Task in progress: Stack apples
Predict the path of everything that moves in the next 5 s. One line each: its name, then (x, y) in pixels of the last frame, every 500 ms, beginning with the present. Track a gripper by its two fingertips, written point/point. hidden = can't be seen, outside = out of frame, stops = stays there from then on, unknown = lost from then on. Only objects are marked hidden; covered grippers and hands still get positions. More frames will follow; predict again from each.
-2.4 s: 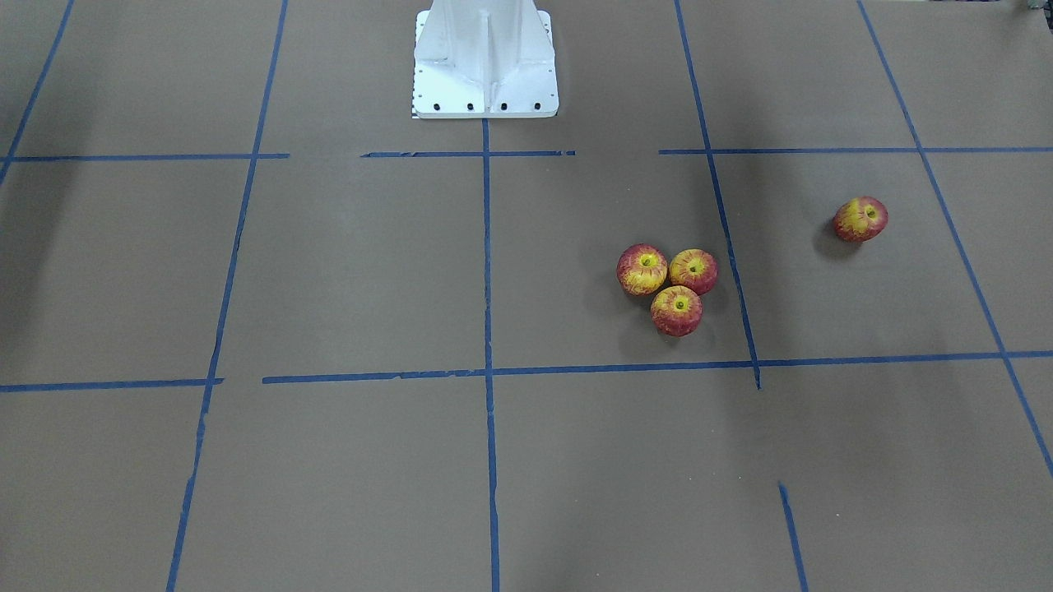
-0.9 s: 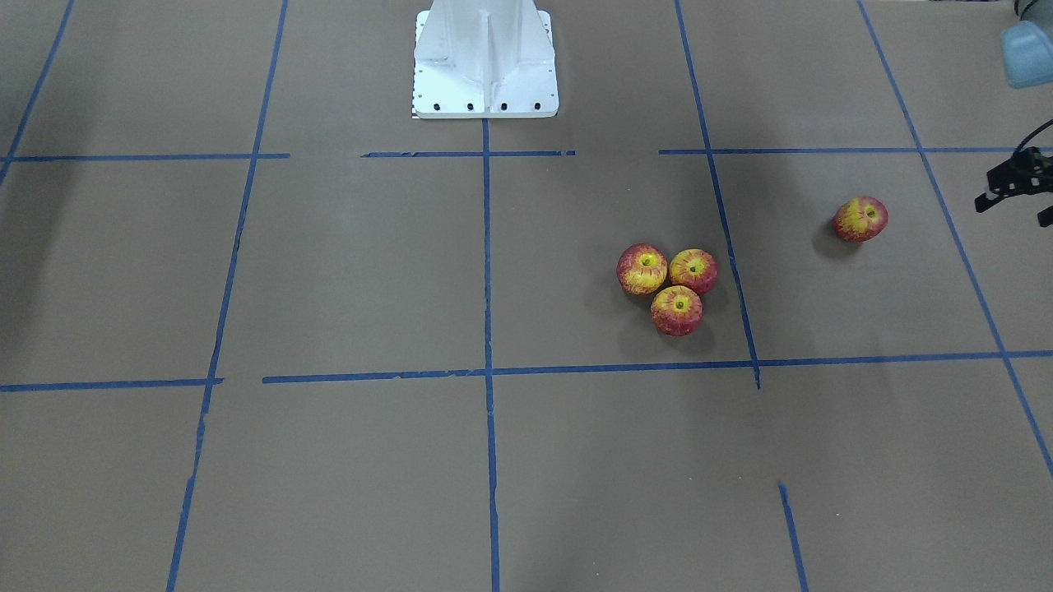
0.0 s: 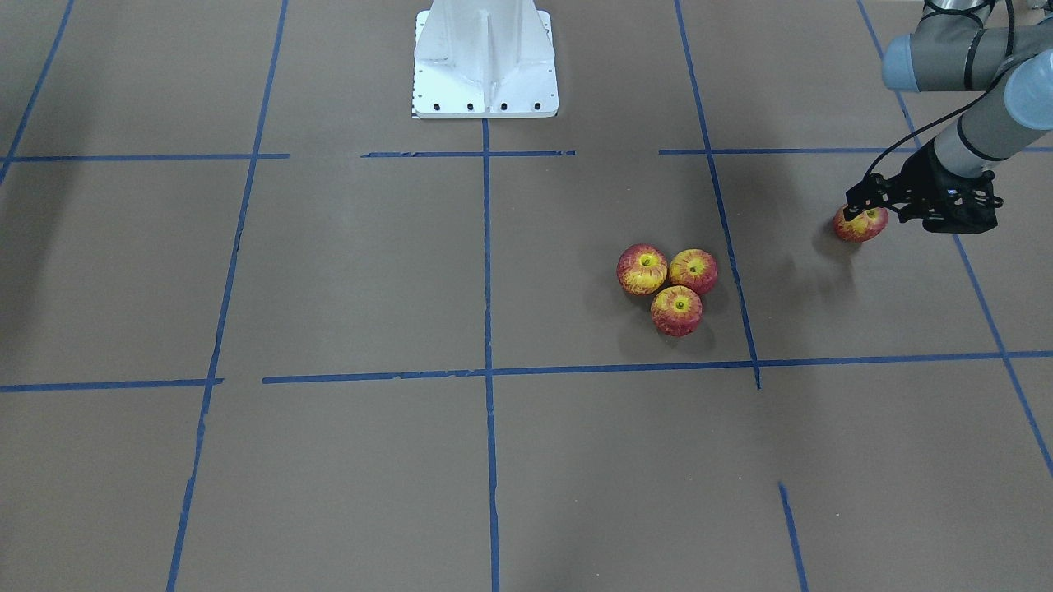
red-yellow apple: (861, 219) (861, 219) (858, 219) (855, 220) (814, 229) (763, 239) (712, 250) (697, 254) (690, 257) stops
robot's left gripper: (895, 218)/(845, 216) (890, 215)/(840, 215) (882, 215)/(833, 214) (870, 218)/(827, 217) (826, 223)/(788, 223) (734, 236)/(695, 239) (706, 254)/(665, 261) (697, 257)/(656, 264) stops

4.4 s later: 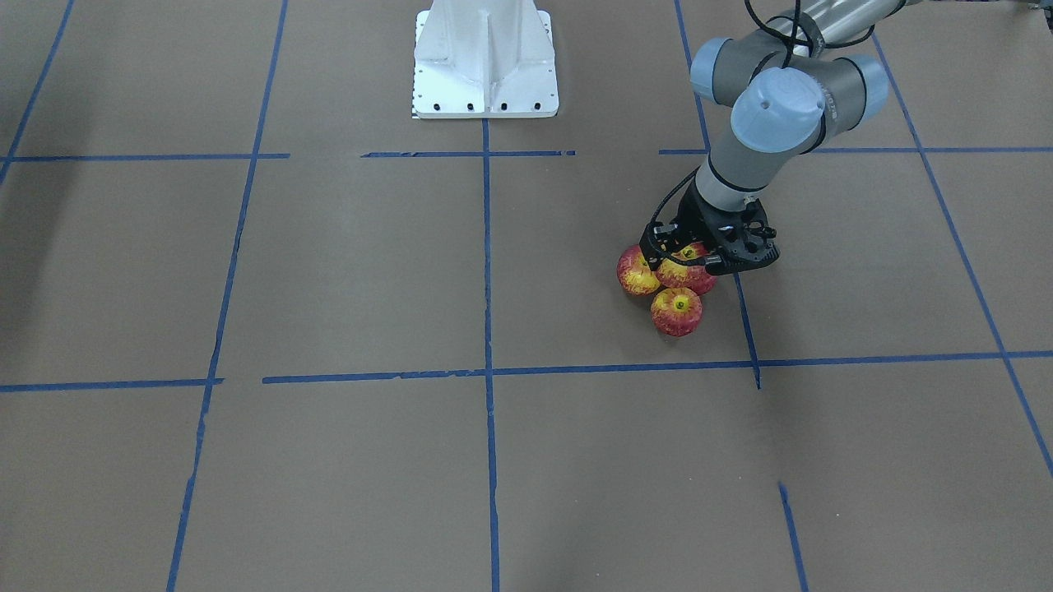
robot's left gripper: (692, 259)/(651, 266) (698, 259)/(650, 267) (706, 254)/(653, 263) (747, 240)/(689, 246) (885, 208)/(822, 206) (1045, 180)/(981, 167) outside outside outside stops

